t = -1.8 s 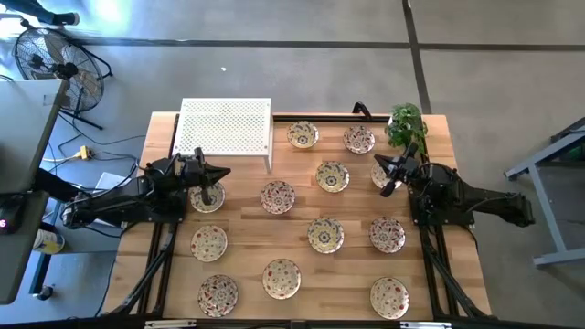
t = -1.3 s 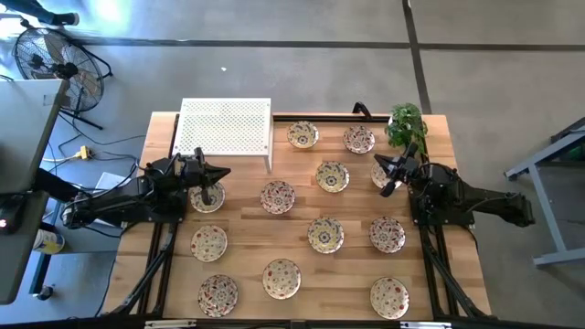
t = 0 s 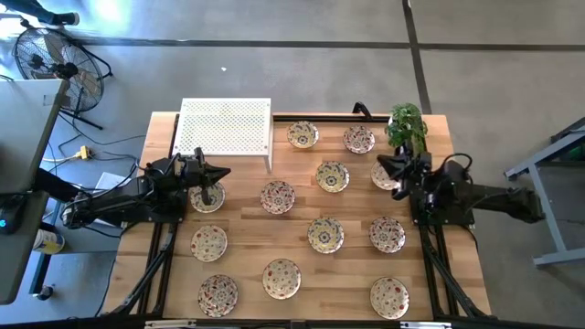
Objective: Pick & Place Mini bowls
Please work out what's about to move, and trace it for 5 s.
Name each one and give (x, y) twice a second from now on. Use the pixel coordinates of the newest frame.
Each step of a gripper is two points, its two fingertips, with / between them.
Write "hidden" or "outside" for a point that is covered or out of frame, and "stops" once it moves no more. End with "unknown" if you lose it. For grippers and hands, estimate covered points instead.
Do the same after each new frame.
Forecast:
yellow and blue patterned mini bowl: (207, 196) (207, 196) (207, 196) (207, 196) (207, 196) (207, 196) (207, 196) (207, 196) (205, 194) (228, 191) (240, 155)
robot's left gripper: (231, 171)/(231, 171) (229, 163)/(229, 164) (230, 173)/(230, 173) (229, 177)/(229, 177) (235, 178)/(235, 178) (221, 182)/(224, 187) (215, 194)/(222, 203) (213, 197)/(221, 207) (215, 202)/(217, 204) (234, 207)/(234, 207) (251, 175)/(251, 176)
robot's right gripper: (376, 158)/(376, 158) (362, 164)/(362, 164) (361, 172)/(361, 172) stops

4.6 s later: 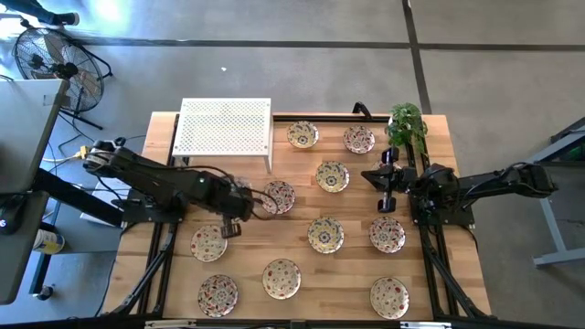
yellow and blue patterned mini bowl: (234, 191) (241, 146) hidden (204, 108) (200, 106) stops
robot's left gripper: (240, 208)/(240, 209) (248, 162)/(248, 162) (221, 125)/(221, 125) (215, 119)/(215, 119) (208, 115)/(208, 115) (207, 114)/(208, 115) (206, 114)/(207, 115) (209, 116)/(209, 117) (205, 118)/(209, 123) (202, 104)/(210, 112) (208, 112)/(211, 115)
robot's right gripper: (361, 174)/(361, 174) (361, 174)/(361, 174) (361, 174)/(361, 174) (361, 174)/(361, 174) (361, 173)/(361, 173) (362, 170)/(362, 170) (362, 170)/(362, 170) (361, 170)/(361, 170) (360, 169)/(360, 169) (359, 170)/(359, 170) (365, 158)/(365, 158)

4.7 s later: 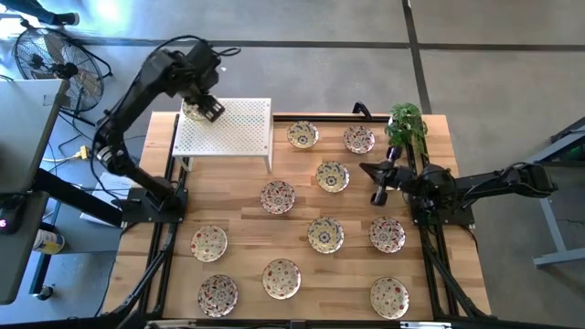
red floral patterned mini bowl: (359, 139) (359, 139) (359, 139) (359, 139) (359, 139) (359, 139) (355, 139) (352, 139) (346, 143) (344, 143) (342, 139)
robot's left gripper: (200, 99)/(208, 107) (230, 125)/(230, 125) (271, 151)/(271, 151) (272, 154)/(272, 154) stops
robot's right gripper: (360, 164)/(360, 164) (368, 155)/(368, 155) (361, 146)/(361, 146) (366, 150)/(368, 148) (371, 169)/(380, 165) (369, 143)/(379, 142) (364, 144)/(373, 144) (362, 143)/(365, 143) (357, 145)/(361, 144) (355, 144)/(357, 144) (356, 132)/(356, 132)

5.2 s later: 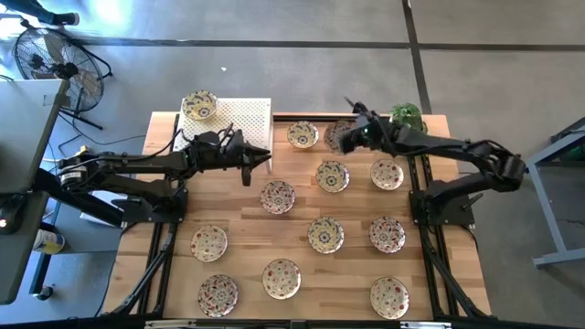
red floral patterned mini bowl: (341, 137) (316, 141) (310, 142) (308, 142) (306, 143) (303, 142) (300, 142) (298, 142) (291, 129) (262, 108) (255, 109)
robot's left gripper: (271, 153)/(272, 157) (273, 144)/(277, 152) (288, 138)/(293, 146) (294, 134)/(300, 142) (292, 136)/(298, 143) (290, 136)/(290, 136) (288, 133)/(288, 133) (284, 131)/(284, 131) (280, 122)/(280, 122) (247, 94)/(247, 94) (239, 101)/(239, 101)
robot's right gripper: (350, 133)/(351, 133) (325, 131)/(325, 131) (321, 131)/(321, 130) (319, 131)/(319, 131) (318, 133)/(318, 133) (315, 137)/(318, 134) (312, 139)/(314, 137) (308, 149)/(311, 145) (307, 156)/(312, 148) (310, 160)/(314, 154) (309, 165)/(311, 161)

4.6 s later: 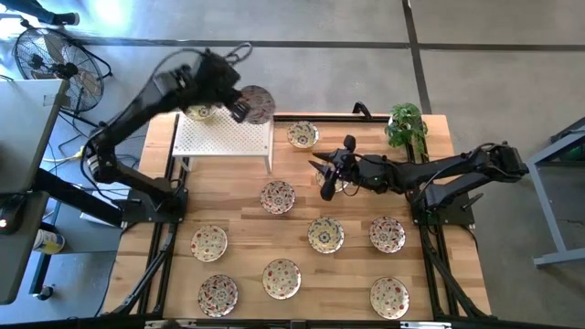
red floral patterned mini bowl: (255, 104) (255, 110) (252, 110) (248, 105) (245, 102) stops
robot's left gripper: (238, 92)/(238, 92) (240, 101)/(240, 101) (235, 98)/(235, 98) (232, 100)/(233, 100) (229, 98)/(233, 100) (226, 94)/(229, 97) (270, 121)/(270, 122) (277, 171)/(277, 171) (267, 181)/(267, 181) (239, 199)/(239, 206) (222, 219)/(222, 227)
robot's right gripper: (310, 162)/(313, 156) (309, 166)/(310, 162) (308, 167)/(310, 163) (308, 167)/(310, 163) (308, 167)/(310, 163) (308, 167)/(310, 163) (311, 162)/(313, 159) (320, 164)/(323, 158) (317, 168)/(318, 164) (321, 168)/(321, 167) (321, 168)/(321, 168)

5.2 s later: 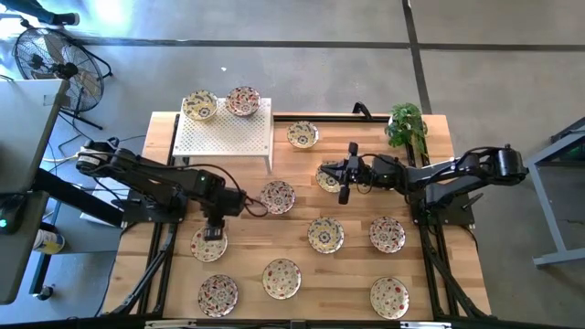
cream mini bowl with red dots: (208, 243) (208, 243) (218, 236) (228, 203) (229, 202) (232, 200) (233, 201) (229, 200) (223, 194) (220, 195) hidden
robot's left gripper: (220, 221)/(219, 229) (219, 225)/(219, 231) (221, 220)/(221, 221) (226, 180)/(226, 180) (225, 187)/(225, 187) (232, 184)/(232, 184) (232, 183)/(233, 184) (228, 179)/(230, 185) (226, 194)/(227, 200) (230, 204)/(231, 212) (231, 200)/(233, 209)

